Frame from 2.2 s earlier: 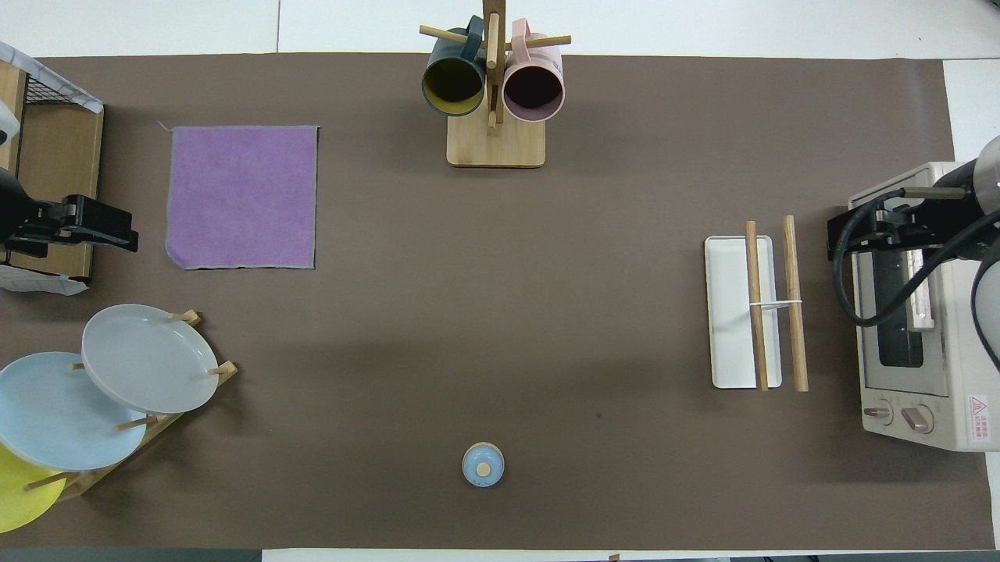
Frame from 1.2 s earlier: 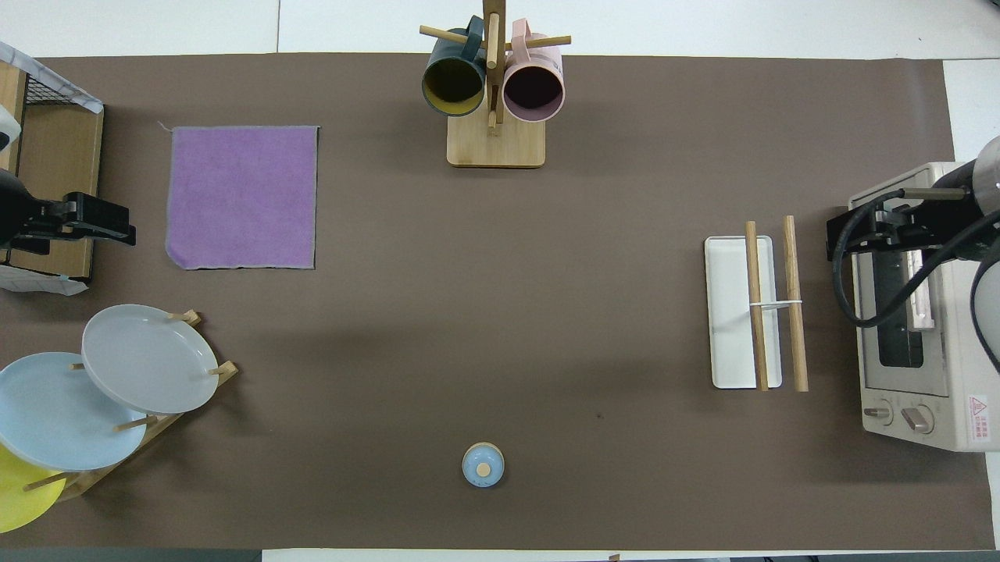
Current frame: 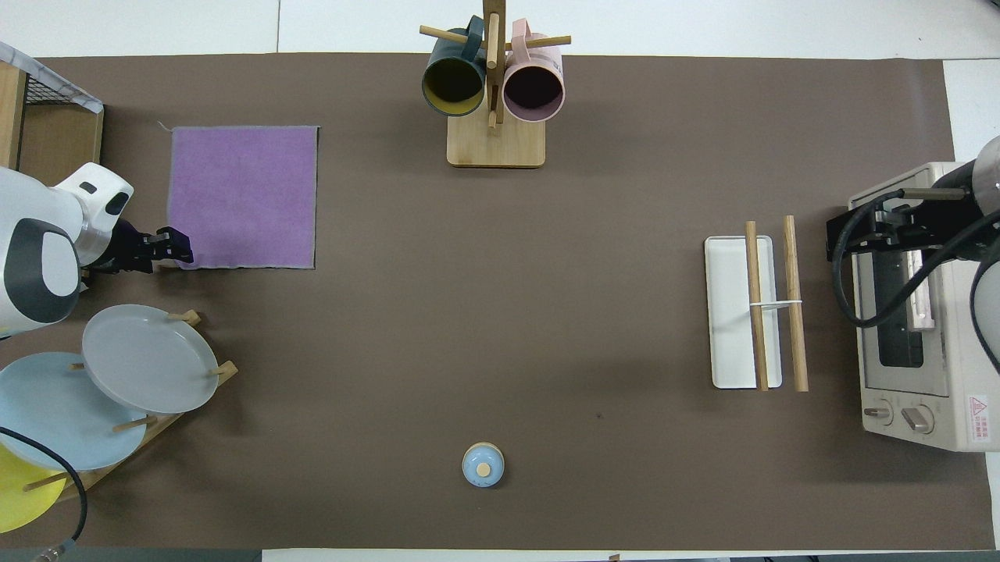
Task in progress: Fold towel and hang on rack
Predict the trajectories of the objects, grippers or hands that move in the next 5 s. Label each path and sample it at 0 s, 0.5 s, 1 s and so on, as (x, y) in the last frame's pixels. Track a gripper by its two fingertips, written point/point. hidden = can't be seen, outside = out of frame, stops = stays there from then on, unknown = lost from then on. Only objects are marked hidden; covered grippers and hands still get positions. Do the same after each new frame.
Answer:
purple and grey towel: (242, 197) (242, 197) (242, 197) (242, 197) (247, 196) (296, 210) (308, 214) stops
robot's left gripper: (184, 255)/(146, 266) (183, 255)/(153, 264) (173, 259)/(172, 259) (165, 249)/(164, 249) (184, 238)/(183, 238) (315, 262)/(314, 262) (323, 271)/(301, 269) (290, 245)/(236, 248) (293, 240)/(247, 249) (295, 243)/(263, 250) (294, 237)/(267, 242)

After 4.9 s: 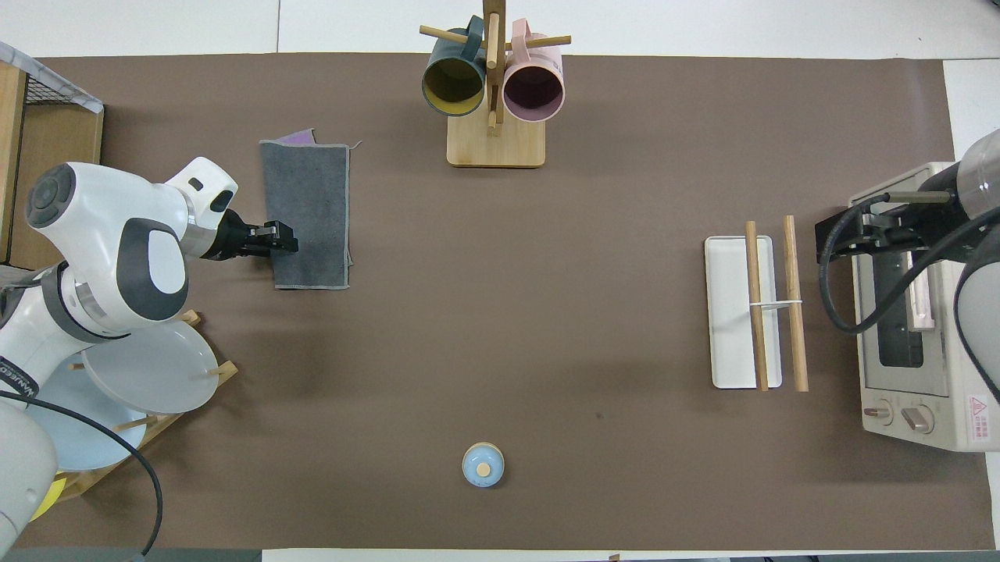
purple and grey towel: (308, 214) (307, 214) (303, 211) (302, 216) (313, 233) (357, 232) (421, 244) (481, 244) (493, 242) stops
robot's left gripper: (294, 239)/(267, 244) (289, 238)/(276, 240) (281, 230)/(280, 230) (272, 213)/(271, 214) (304, 206)/(303, 208) (336, 207)/(336, 209) (413, 212)/(413, 214) (466, 212)/(467, 214) stops
robot's right gripper: (914, 256)/(824, 253) (913, 256)/(823, 253) (913, 256)/(823, 253) (912, 257)/(823, 254) (866, 275)/(783, 287) (812, 283)/(738, 268) (716, 297)/(670, 233) (622, 270)/(621, 181) (565, 284)/(566, 198) (542, 272)/(545, 188) (520, 260)/(524, 177)

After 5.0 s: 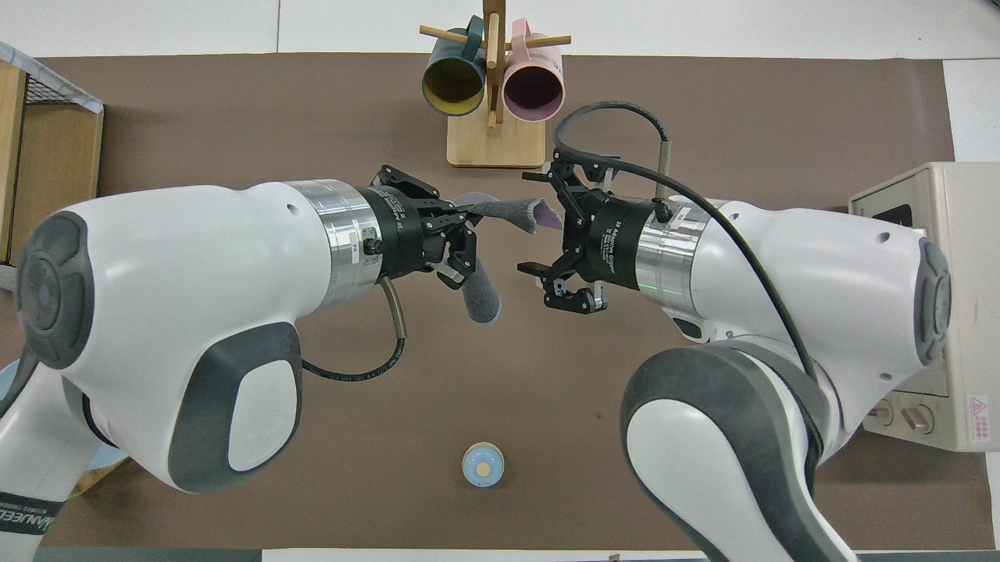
purple and grey towel: (494, 242) (492, 242) (491, 236) (518, 247) (572, 273) (655, 283) (715, 291) (756, 293) (776, 295) stops
robot's left gripper: (471, 213)/(472, 214) (470, 213)/(472, 215) (471, 215)/(480, 226) (431, 193)/(472, 259) (287, 163)/(303, 242) (192, 174)/(161, 241) (141, 207)/(62, 236) (135, 251)/(47, 262) (161, 243)/(78, 252) stops
robot's right gripper: (518, 259)/(523, 177) (500, 232)/(500, 199) (499, 217)/(499, 215) (497, 239)/(496, 237) (579, 254)/(578, 253) (682, 270)/(681, 269) (748, 286)/(747, 286) (811, 287)/(810, 287) (834, 289)/(832, 290) (844, 292)/(843, 292) (847, 295)/(838, 297)

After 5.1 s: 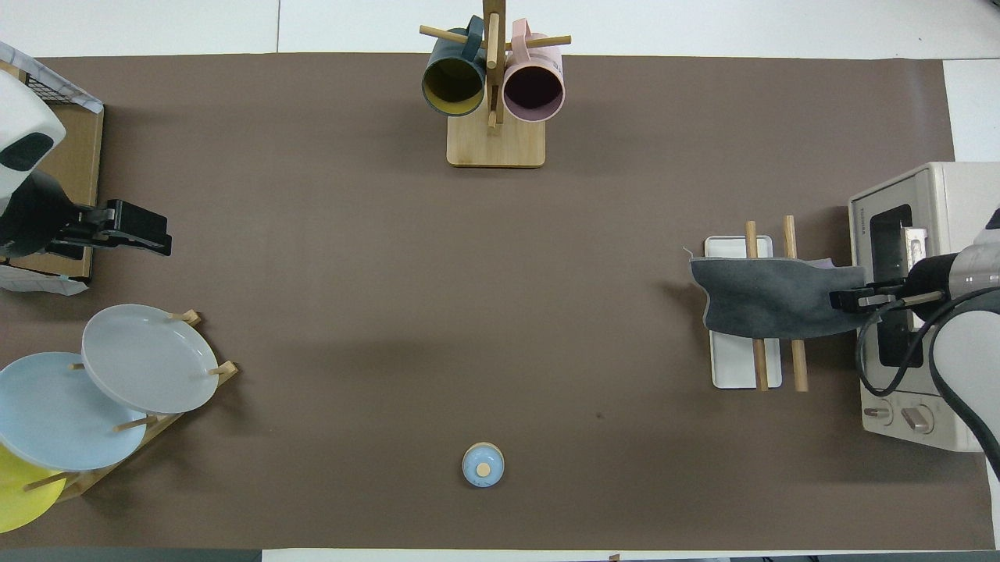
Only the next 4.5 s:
robot's right gripper: (850, 295)/(835, 298) (890, 291)/(831, 304) (942, 252)/(867, 269) (955, 264)/(870, 276) (955, 270)/(870, 281) (955, 272)/(869, 278) (957, 272)/(871, 277) (961, 273)/(875, 278) (966, 274)/(882, 276) (970, 258)/(885, 260)

